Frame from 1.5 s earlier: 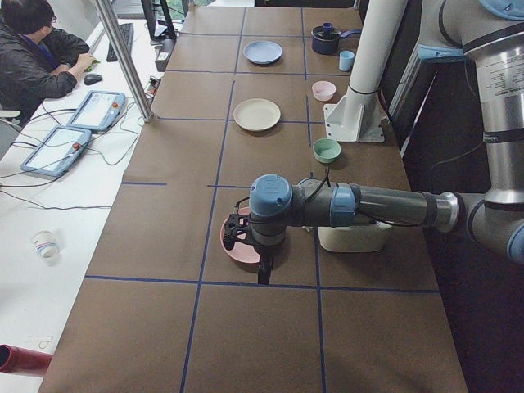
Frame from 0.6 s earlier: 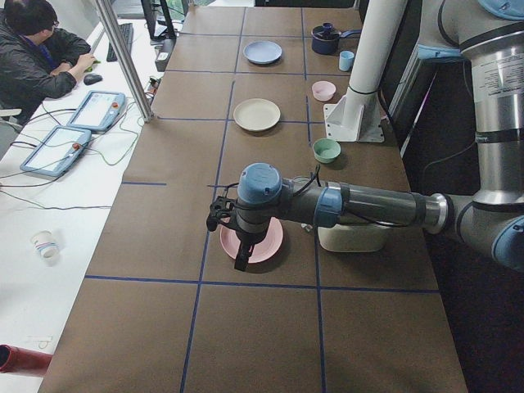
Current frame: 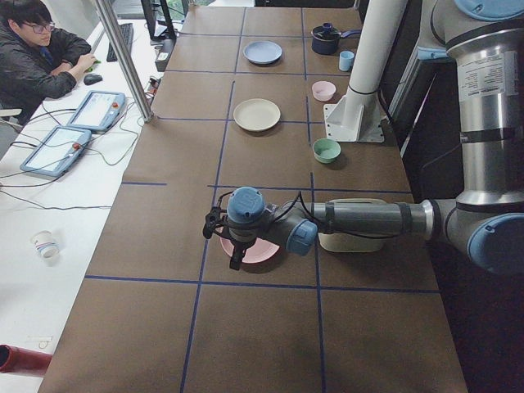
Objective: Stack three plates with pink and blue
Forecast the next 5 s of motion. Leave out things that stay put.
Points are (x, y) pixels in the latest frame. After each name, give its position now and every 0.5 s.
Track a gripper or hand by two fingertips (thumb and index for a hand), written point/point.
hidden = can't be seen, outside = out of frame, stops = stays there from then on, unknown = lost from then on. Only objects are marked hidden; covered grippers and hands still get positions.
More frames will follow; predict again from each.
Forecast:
pink plate: (251, 236) (251, 236) (251, 236) (254, 225) (248, 189) (238, 143) (249, 125) (257, 113) stops
human hand on the left: (87, 56)/(94, 58) (87, 56)/(94, 58) (87, 56)/(94, 58) (87, 56)/(94, 58) (87, 56)/(94, 58) (87, 56)/(94, 58) (87, 56)/(95, 58) (85, 50)/(93, 52) (72, 38)/(76, 37) (55, 30)/(53, 25) (49, 31)/(48, 24)
robot's left gripper: (238, 264)/(246, 237) (241, 268)/(244, 244) (245, 269)/(247, 249) (250, 253)/(251, 251) (244, 222)/(244, 221) (237, 165)/(237, 163) (249, 134)/(249, 133) (259, 128)/(259, 127) (260, 133)/(260, 125) (240, 159)/(243, 141) (211, 208)/(221, 188)

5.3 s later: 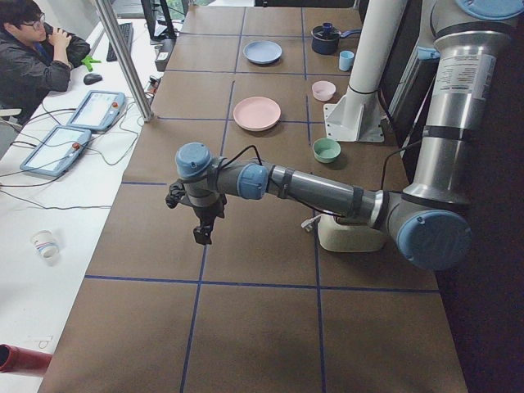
blue plate: (263, 52) (263, 52) (263, 52) (263, 52) (263, 52) (263, 52) (257, 53) (249, 59) (243, 77) (252, 103) (255, 109)
human hand on the left: (52, 35)/(55, 29) (44, 34)/(48, 29) (43, 49)/(49, 52) (43, 53)/(49, 57) (43, 53)/(49, 57) (43, 53)/(49, 57) (40, 47)/(47, 48) (34, 42)/(37, 41) (27, 45)/(20, 45) (32, 44)/(23, 44) (33, 44)/(24, 44)
human hand on the right: outside (62, 67)/(64, 75) (62, 67)/(64, 75) (62, 67)/(64, 75) (62, 67)/(64, 75) (62, 67)/(64, 75) (60, 64)/(63, 74) (52, 50)/(55, 60) (40, 26)/(36, 31) (41, 30)/(36, 35) (42, 32)/(37, 36)
robot's left gripper: (209, 242)/(221, 218) (239, 286)/(246, 256) stops
robot's right gripper: (266, 9)/(262, 3) (264, 10)/(262, 3) (261, 25)/(262, 20) (263, 39)/(263, 34) (264, 45)/(264, 40) (263, 46)/(263, 45) (260, 46)/(261, 46) (249, 47)/(249, 47) (249, 70)/(250, 70) (259, 94)/(260, 94) (261, 97)/(262, 97)

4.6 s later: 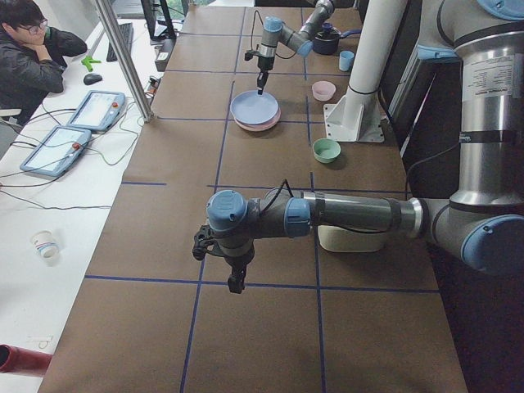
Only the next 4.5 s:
robot's right gripper: (260, 95)/(260, 95) (261, 97)/(262, 96) (246, 77)/(249, 71) (237, 37)/(236, 29) (256, 11)/(253, 4) (271, 6)/outside stops

